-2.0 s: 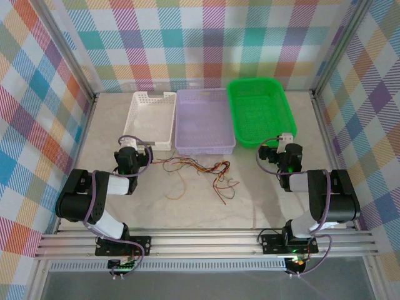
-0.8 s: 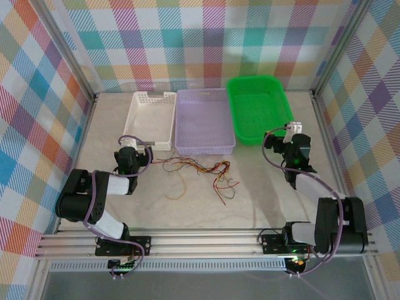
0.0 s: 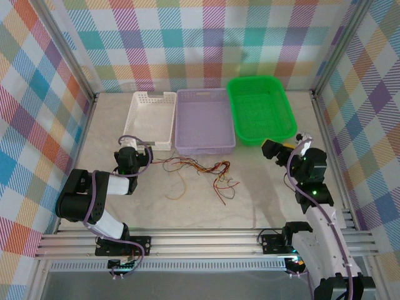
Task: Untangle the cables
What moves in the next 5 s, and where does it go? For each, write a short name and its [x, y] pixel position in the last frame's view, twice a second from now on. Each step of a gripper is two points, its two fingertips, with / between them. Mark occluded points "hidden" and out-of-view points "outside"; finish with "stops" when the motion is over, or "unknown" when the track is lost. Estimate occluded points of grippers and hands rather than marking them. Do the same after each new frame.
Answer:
bundle of red, yellow and black cables: [202, 173] [202, 173] [202, 173] [202, 173] [202, 173] [202, 173] [202, 173] [202, 173] [203, 173] [203, 171] [199, 165]
red cable: [198, 171] [198, 171] [198, 171] [198, 171] [198, 171] [198, 171] [198, 171] [198, 171] [199, 171] [200, 168] [200, 161]
robot's left gripper: [124, 150]/[145, 148] [124, 150]/[145, 147] [123, 150]/[145, 147] [119, 142]/[142, 139] [115, 144]/[136, 135] [119, 163]/[140, 152] [122, 165]/[143, 155] [123, 165]/[144, 156] [125, 166]/[146, 157] [131, 169]/[151, 161] [136, 169]/[156, 163]
robot's right gripper: [266, 140]/[283, 144] [243, 162]/[260, 166] [235, 152]/[251, 155] [235, 150]/[251, 153] [232, 155]/[248, 159] [219, 170]/[234, 173] [216, 171]/[232, 178] [214, 169]/[227, 175] [218, 175]/[226, 179] [222, 177]/[223, 178] [222, 167]/[224, 167]

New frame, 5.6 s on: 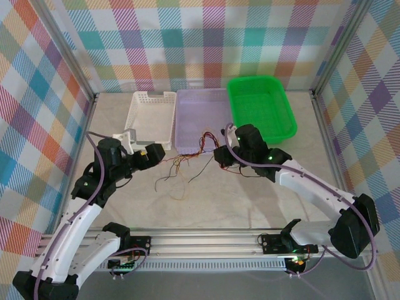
bundle of red, yellow and black cables: [194, 157] [188, 157] [186, 155] [188, 152] [191, 148] [194, 147] [195, 148] [198, 149] [200, 148] [201, 148] [203, 152]
red cable: [199, 152] [191, 150] [188, 149] [190, 146] [191, 143] [193, 142] [194, 145] [196, 146] [198, 147] [198, 148] [201, 151]
robot's left gripper: [146, 154]/[163, 148] [158, 148]/[174, 145] [169, 149]/[183, 151] [163, 158]/[179, 164] [165, 159]/[178, 165] [169, 164]/[181, 169] [177, 167]/[180, 169] [177, 168]/[178, 169] [181, 165]/[181, 165] [183, 160]/[184, 161] [190, 166]/[190, 166]
robot's right gripper: [214, 153]/[215, 153] [203, 149]/[204, 148] [197, 149]/[198, 149] [203, 144]/[204, 143] [205, 143]/[205, 142] [206, 142]/[206, 141] [206, 143]/[206, 142] [207, 143]/[207, 143] [213, 150]/[219, 146] [230, 152]/[241, 147] [203, 173]/[209, 166]

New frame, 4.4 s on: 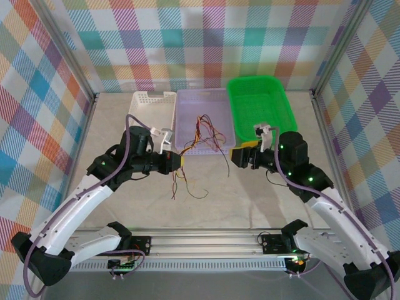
bundle of red, yellow and black cables: [200, 147] [203, 152] [204, 153] [203, 165] [202, 182] [201, 182] [202, 182] [202, 182] [203, 181] [204, 176] [210, 168]
red cable: [197, 147] [201, 151] [202, 151] [199, 164] [197, 179] [196, 179] [197, 180] [199, 181] [198, 180] [195, 171] [196, 164]
robot's left gripper: [183, 160]/[183, 160] [189, 165]/[189, 165] [192, 164]/[192, 165] [192, 164]/[193, 164] [190, 165]/[193, 167] [192, 166]/[195, 167] [193, 169]/[197, 171] [197, 178]/[200, 180] [197, 181]/[198, 181] [182, 168]/[182, 168] [167, 158]/[167, 158]
robot's right gripper: [229, 150]/[241, 145] [207, 171]/[214, 164] [190, 177]/[195, 171] [191, 174]/[191, 174] [193, 175]/[193, 175] [193, 176]/[194, 176] [195, 177]/[195, 177] [196, 177]/[197, 177] [196, 176]/[197, 176] [207, 172]/[207, 172] [231, 164]/[231, 164]

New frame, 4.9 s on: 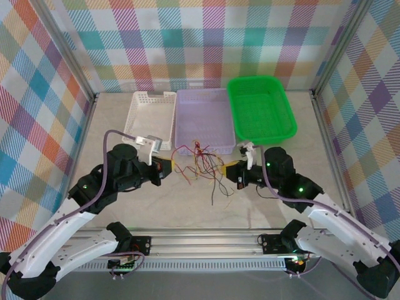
bundle of red, yellow and black cables: [207, 167] [220, 172] [222, 173] [224, 173] [226, 174] [233, 173] [236, 173] [238, 170] [238, 172] [227, 176] [217, 176]
red cable: [193, 161] [210, 173] [214, 169] [218, 165] [221, 166] [227, 167] [229, 167] [232, 171] [229, 171] [211, 170] [197, 168]
robot's left gripper: [173, 161]/[173, 161] [150, 155]/[150, 155] [164, 165]/[173, 168] [191, 178]/[205, 179] [214, 174]/[227, 178] [221, 185]/[234, 194] [221, 183]/[235, 193] [231, 196]/[241, 209] [219, 187]/[234, 199] [204, 177]/[213, 183] [190, 172]/[207, 180]
robot's right gripper: [223, 167]/[223, 167] [253, 162]/[253, 162] [242, 164]/[243, 164] [237, 166]/[237, 166] [236, 167]/[236, 167] [237, 162]/[237, 162] [239, 160]/[239, 160] [239, 155]/[239, 155] [239, 154]/[240, 154] [238, 157]/[238, 157] [235, 158]/[235, 158]

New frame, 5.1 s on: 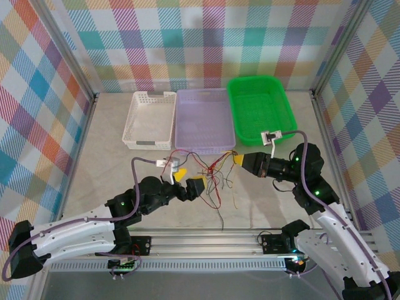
bundle of red, yellow and black cables: [215, 176] [227, 178] [226, 179] [226, 179] [217, 175] [216, 167] [224, 171] [235, 178] [233, 177] [240, 174] [247, 171]
red cable: [194, 167] [211, 167] [209, 169] [209, 170] [193, 165] [174, 155] [157, 156] [116, 155] [139, 151] [166, 144] [192, 137]
robot's left gripper: [186, 170]/[204, 176] [177, 162]/[194, 162] [185, 163]/[199, 162] [192, 165]/[196, 165] [179, 159]/[179, 159] [141, 150]/[141, 150] [122, 154]/[122, 154] [104, 154]/[104, 154] [129, 142]/[129, 142] [168, 109]/[168, 109] [198, 98]/[198, 98]
robot's right gripper: [235, 158]/[235, 158] [232, 164]/[232, 164] [230, 166]/[230, 166] [229, 166]/[229, 166] [232, 165]/[233, 165] [256, 158]/[256, 158] [273, 164]/[273, 164] [280, 168]/[281, 168] [272, 166]/[273, 166] [269, 161]/[270, 162] [266, 157]/[266, 157]

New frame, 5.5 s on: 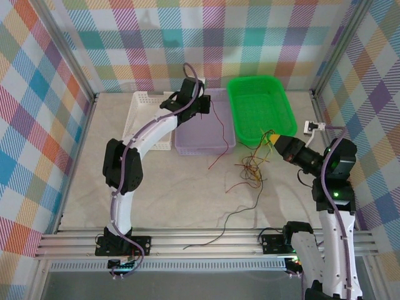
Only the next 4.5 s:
bundle of red, yellow and black cables: [254, 167] [253, 169] [253, 170] [253, 170] [252, 169] [251, 168] [251, 168] [251, 169] [237, 174] [232, 179]
red cable: [219, 131] [215, 105] [210, 101] [210, 122] [212, 124] stops
robot's left gripper: [204, 101]/[204, 101] [197, 69]/[197, 69] [201, 91]/[201, 91] [197, 107]/[205, 108] [194, 110]/[211, 111] [210, 132]/[224, 134] [222, 164]/[235, 170] [230, 171]/[235, 174] [217, 160]/[217, 160] [177, 141]/[177, 141]
robot's right gripper: [272, 136]/[272, 136] [274, 131]/[274, 131] [273, 132]/[273, 132] [273, 133]/[273, 133] [272, 132]/[273, 132] [267, 128]/[267, 129] [263, 129]/[264, 129] [262, 130]/[262, 130] [262, 138]/[262, 138] [262, 148]/[262, 149]

